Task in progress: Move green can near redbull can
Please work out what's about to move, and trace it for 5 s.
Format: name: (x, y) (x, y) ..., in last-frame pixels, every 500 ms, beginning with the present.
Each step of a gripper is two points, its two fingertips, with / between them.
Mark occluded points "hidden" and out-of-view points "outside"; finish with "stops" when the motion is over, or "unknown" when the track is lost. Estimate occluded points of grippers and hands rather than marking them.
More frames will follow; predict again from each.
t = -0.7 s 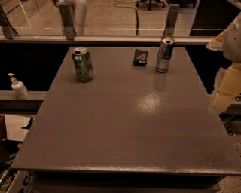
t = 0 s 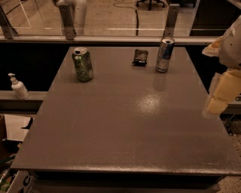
robot gripper with cream fingers: (206, 115)/(203, 52) (178, 123)/(182, 63) (148, 123)/(160, 66) (127, 121)/(145, 67) (120, 121)/(142, 68) (102, 107)/(132, 62) (90, 98)/(123, 60) (82, 90)/(116, 59) (75, 84)/(110, 59) (66, 79)/(102, 56) (60, 76)/(93, 56)

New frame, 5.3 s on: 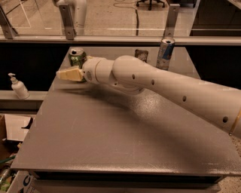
green can: (79, 66) (77, 67) (85, 66) (104, 73) (122, 80) (130, 82) stops
robot gripper with cream fingers: (58, 74)/(87, 57) (65, 71)/(79, 61) (74, 70)/(87, 62) (92, 78)/(105, 68) (110, 85)/(124, 75) (119, 87)/(132, 77) stops

